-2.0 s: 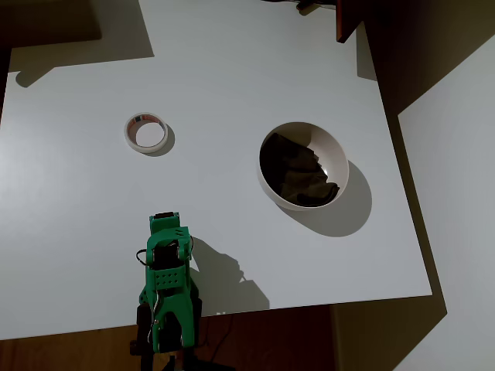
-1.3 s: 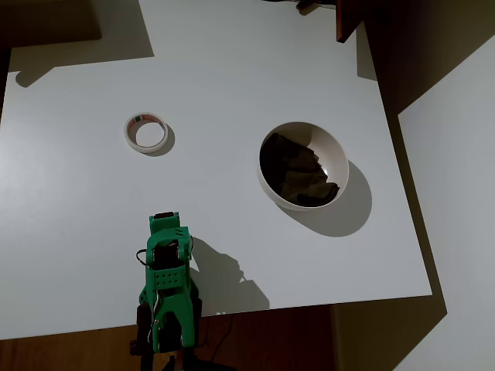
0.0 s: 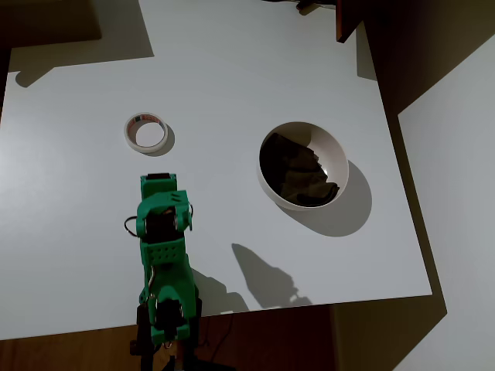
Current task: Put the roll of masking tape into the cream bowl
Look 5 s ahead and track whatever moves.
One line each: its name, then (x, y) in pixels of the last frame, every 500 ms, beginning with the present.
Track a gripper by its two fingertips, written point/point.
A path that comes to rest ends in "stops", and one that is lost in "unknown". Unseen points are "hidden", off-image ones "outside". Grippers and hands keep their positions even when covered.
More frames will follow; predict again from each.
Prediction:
gripper: (161, 179)/(161, 179) (158, 146)/(158, 146) (153, 131)/(153, 131) (160, 138)/(160, 138) (152, 142)/(151, 131) (159, 147)/(159, 132) (154, 150)/(154, 135) (146, 151)/(146, 135) (147, 153)/(147, 138) (142, 157)/(143, 143) (139, 156)/(139, 153)

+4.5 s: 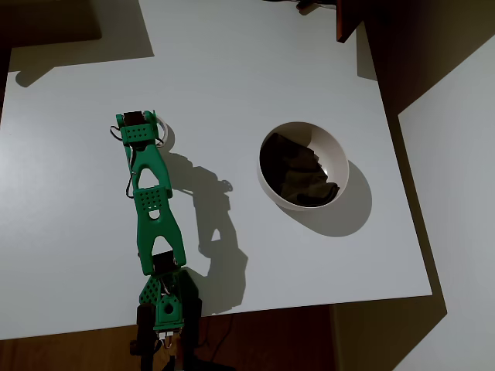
roll of masking tape: (146, 133) (142, 132) (138, 132) (136, 112) (135, 87) (208, 83) (279, 106) (329, 135) (327, 158) (310, 164) (299, 154)
gripper: (142, 157)/(143, 143) (139, 156)/(139, 153) (138, 154)/(138, 151) (131, 133)/(131, 130) (140, 113)/(140, 109) (204, 110)/(205, 107) (270, 127)/(272, 125) (316, 153)/(318, 151) (315, 174)/(317, 172) (298, 180)/(300, 178) (290, 169)/(292, 167)

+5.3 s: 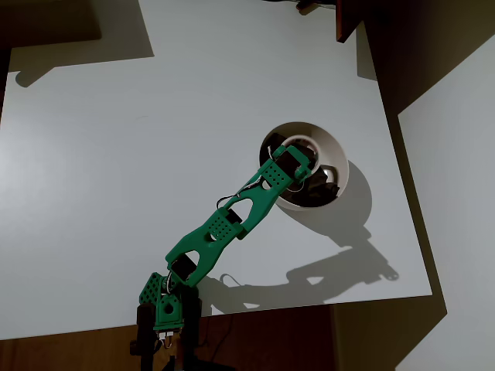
roll of masking tape: (299, 156) (295, 169) stops
gripper: (289, 170)/(296, 163) (291, 167)/(301, 157) (291, 164)/(291, 164) (279, 144)/(279, 144) (235, 124)/(235, 124) (166, 129)/(166, 129) (157, 165)/(157, 165) (159, 185)/(159, 185) (161, 202)/(161, 202) (163, 215)/(163, 215) (169, 220)/(169, 220)

